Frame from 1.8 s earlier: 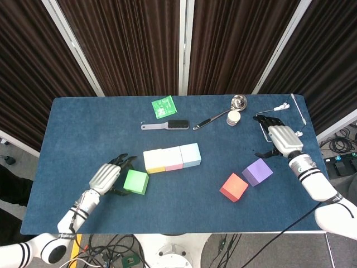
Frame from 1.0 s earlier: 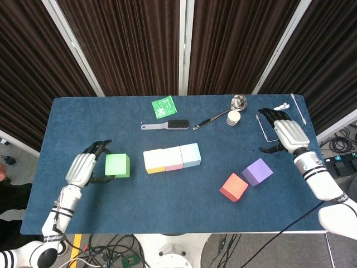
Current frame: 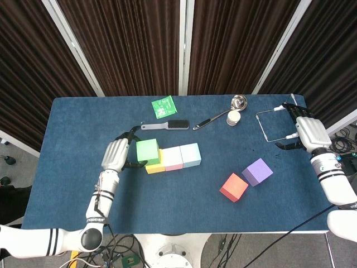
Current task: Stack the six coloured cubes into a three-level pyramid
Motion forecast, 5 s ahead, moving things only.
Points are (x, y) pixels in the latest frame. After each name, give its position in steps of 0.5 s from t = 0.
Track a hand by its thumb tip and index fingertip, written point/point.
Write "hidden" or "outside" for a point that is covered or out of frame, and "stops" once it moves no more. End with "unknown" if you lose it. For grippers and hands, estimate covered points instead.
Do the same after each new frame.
green cube: (148, 152) (155, 151) (158, 152) (161, 152) (162, 153) (163, 153) (163, 153) (162, 153) stops
left robot hand: (147, 161)/(141, 126) (154, 160)/(147, 126) (158, 160)/(151, 126) (161, 161)/(154, 127) (163, 161)/(155, 128) (163, 162)/(156, 128) (163, 161)/(157, 128) (162, 160)/(157, 130) (162, 162)/(158, 131) (143, 168)/(137, 129) (90, 165)/(74, 128)
right robot hand: (275, 143)/(282, 104) (277, 145)/(284, 107) (278, 146)/(285, 108) (279, 147)/(285, 110) (278, 148)/(285, 112) (278, 149)/(284, 113) (278, 150)/(284, 114) (277, 151)/(282, 115) (277, 151)/(282, 116) (269, 151)/(272, 114) (221, 153)/(213, 114)

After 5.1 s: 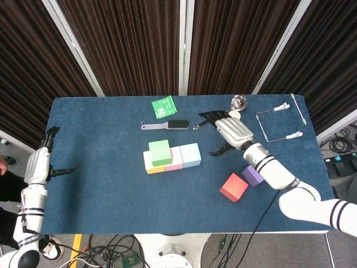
left robot hand: (78, 165)/(59, 128) (59, 172)/(33, 142) (56, 174)/(30, 145) (56, 176)/(32, 147) (57, 175)/(33, 147) (56, 174)/(33, 146) (57, 173)/(33, 146) (58, 174)/(34, 146) stops
right robot hand: (209, 153)/(198, 114) (175, 161)/(155, 127) (167, 161)/(148, 129) (164, 159)/(144, 128) (166, 158)/(146, 127) (165, 160)/(144, 130) stops

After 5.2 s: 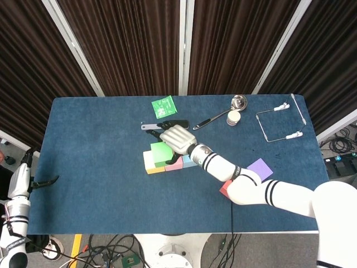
left robot hand: (59, 175)/(37, 148) (59, 176)/(38, 148) (59, 176)/(38, 148) (59, 176)/(38, 148) (59, 176)/(38, 148) (59, 177)/(39, 148) (59, 175)/(37, 147) (58, 174)/(34, 146) (62, 168)/(37, 142) (66, 167)/(40, 142) (67, 166)/(42, 141)
right robot hand: (166, 162)/(146, 131) (167, 162)/(147, 132) (168, 162)/(148, 132) (168, 162)/(148, 132) (168, 162)/(149, 131) (170, 163)/(150, 131) (185, 161)/(166, 125) (203, 157)/(186, 119) (235, 174)/(212, 138) (246, 186)/(220, 157) (248, 195)/(219, 170)

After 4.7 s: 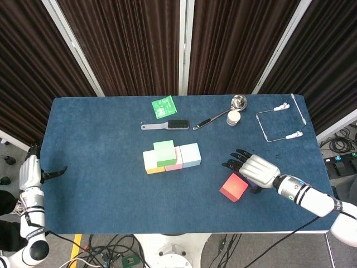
red cube: (234, 188) (234, 188) (234, 188) (233, 186) (236, 157) (208, 143) (197, 147) (188, 149) (186, 149) stops
left robot hand: (67, 166)/(41, 141) (68, 167)/(43, 140) (67, 167)/(42, 141) (68, 167)/(42, 140) (65, 167)/(38, 142) (56, 171)/(28, 143) stops
right robot hand: (250, 191)/(222, 164) (246, 198)/(216, 174) (242, 199)/(214, 176) (240, 196)/(214, 171) (243, 170)/(221, 134) (211, 154)/(193, 121) (199, 158)/(182, 125) (190, 159)/(174, 127) (185, 160)/(172, 127) stops

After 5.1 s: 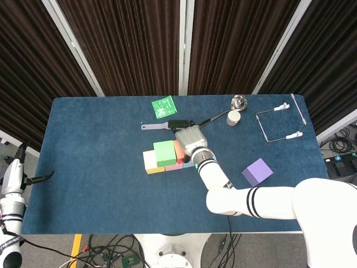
left robot hand: (54, 171)/(28, 142) (54, 170)/(28, 142) (52, 171)/(27, 142) (52, 171)/(28, 142) (52, 171)/(28, 142) (52, 171)/(28, 142) (53, 171)/(29, 142) (53, 171)/(29, 142) (54, 171)/(30, 143) (62, 171)/(36, 145) (68, 170)/(45, 142)
right robot hand: (184, 161)/(171, 129) (183, 162)/(171, 129) (182, 161)/(170, 128) (183, 162)/(171, 128) (184, 162)/(171, 128) (182, 161)/(171, 128) (182, 161)/(170, 127) (184, 161)/(172, 127) (193, 163)/(180, 128) (231, 170)/(213, 136) (263, 181)/(242, 149)

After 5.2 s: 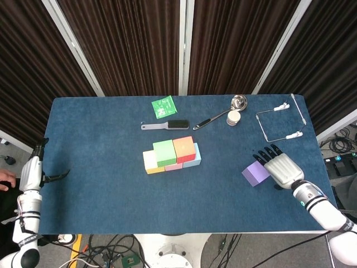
purple cube: (257, 172) (257, 172) (251, 168) (232, 148) (188, 139) (178, 144) (177, 144) (177, 143) (176, 144) stops
left robot hand: (70, 170)/(49, 138) (70, 168)/(50, 137) (70, 168)/(48, 138) (62, 169)/(36, 141) (54, 171)/(29, 139) (53, 176)/(35, 143) (56, 182)/(50, 144) (57, 184)/(51, 146) (56, 184)/(50, 146) stops
right robot hand: (274, 186)/(253, 155) (263, 183)/(240, 155) (256, 179)/(235, 148) (236, 159)/(217, 121) (193, 148)/(171, 111) (179, 153)/(157, 119) (178, 153)/(155, 118) (178, 152)/(155, 116) (176, 154)/(154, 118) stops

